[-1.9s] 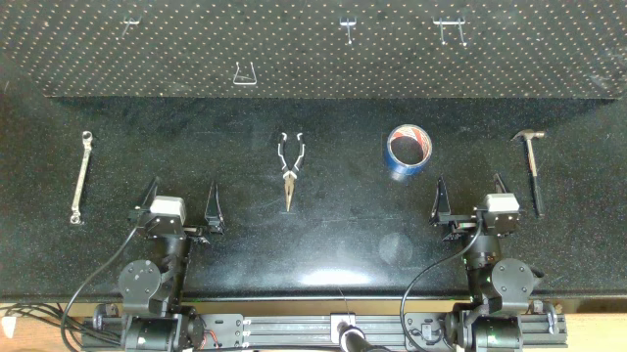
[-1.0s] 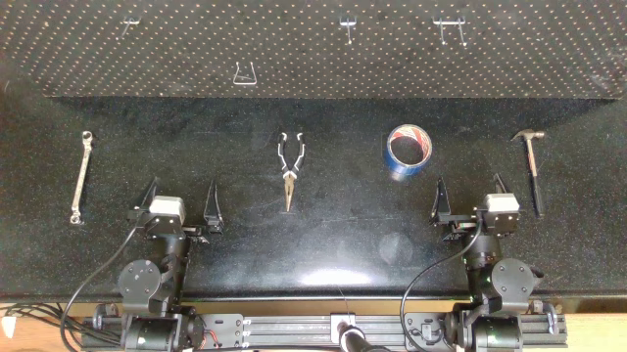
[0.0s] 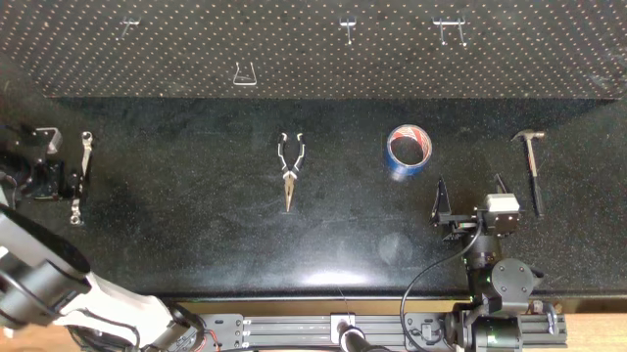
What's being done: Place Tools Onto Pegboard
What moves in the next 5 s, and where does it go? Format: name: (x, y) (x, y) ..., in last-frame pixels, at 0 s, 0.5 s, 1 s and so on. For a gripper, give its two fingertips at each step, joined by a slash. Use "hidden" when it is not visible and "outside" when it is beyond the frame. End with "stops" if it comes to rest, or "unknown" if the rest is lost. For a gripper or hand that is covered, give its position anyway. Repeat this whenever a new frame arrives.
silver wrench: (81, 177) (84, 178) (89, 167) (114, 106) (129, 79) (137, 75) (148, 58) stops
left gripper: (57, 176)/(91, 176) (73, 175)/(90, 175) (86, 163)/(95, 163) (113, 110)/(121, 109) (128, 85)/(136, 84) (134, 79)/(143, 78) (125, 83)/(165, 85) (216, 130)/(253, 131) (275, 160)/(309, 160) (275, 162)/(309, 160) (281, 161)/(303, 159)

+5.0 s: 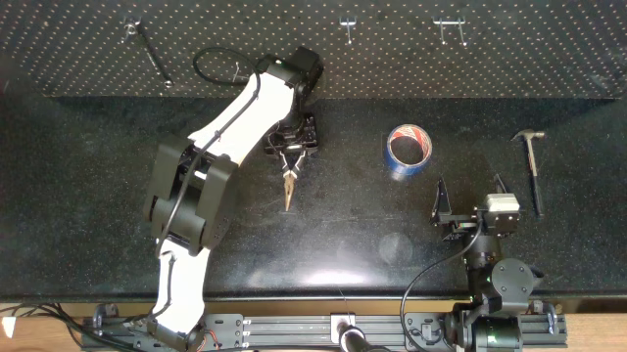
black and white pliers: (291, 169) hidden hidden (246, 59) (250, 51) (252, 58) (243, 70) stops
left gripper: (281, 161)/(303, 159) (236, 90)/(254, 88) (218, 51)/(233, 49) (235, 53)/(249, 50) (240, 46)/(254, 44) (243, 53)/(258, 51) (188, 90)/(237, 89) (146, 167)/(200, 161) (138, 182)/(193, 175) stops
right gripper: (441, 177)/(496, 173) (441, 177)/(496, 173) (441, 177)/(496, 173) (441, 177)/(496, 173) (441, 177)/(496, 173) (441, 177)/(496, 173) (441, 177)/(496, 173) (441, 177)/(496, 173) (439, 185)/(493, 183) (396, 150)/(435, 157) (392, 146)/(416, 155)

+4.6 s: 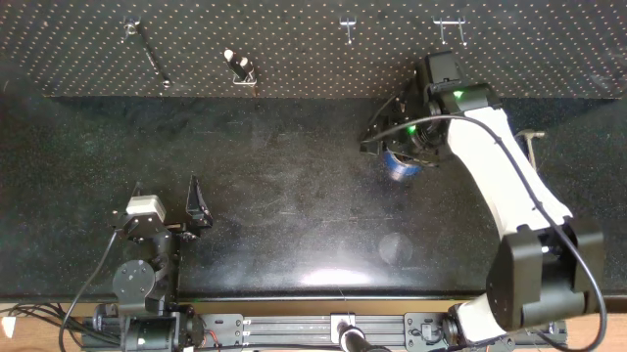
blue tape roll: (408, 150) (408, 150) (408, 150) (390, 119) (361, 68) (340, 40) (343, 34) (343, 34) (346, 38) (348, 42) (349, 44)
right gripper: (385, 141)/(420, 150) (393, 147)/(415, 157) (401, 154)/(409, 164) (381, 124)/(387, 132) (343, 70)/(353, 72) (318, 37)/(330, 40) (321, 25)/(332, 30) (317, 25)/(334, 29) (311, 29)/(341, 32) (305, 32)/(347, 34) (299, 35)/(346, 34)

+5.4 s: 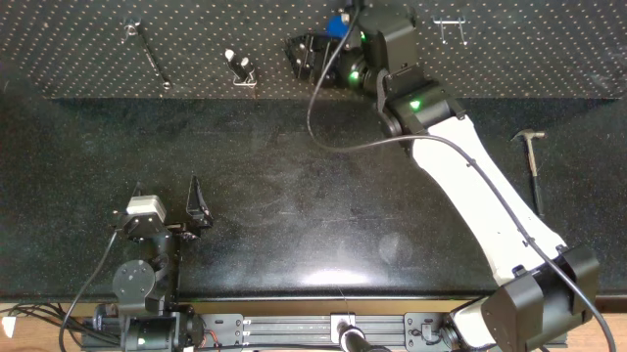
claw hammer: (533, 169) (533, 169) (533, 169) (533, 169) (519, 148) (489, 110) (457, 71) (450, 56) (447, 51) stops
right gripper: (291, 41)/(337, 34) (420, 129)/(462, 122) (500, 171)/(537, 170) (524, 176)/(541, 176) (513, 161)/(524, 161) (481, 129)/(490, 129) (444, 98)/(462, 97) (433, 102)/(473, 98) (438, 174)/(490, 171) (436, 186)/(489, 179) (434, 179)/(489, 172)

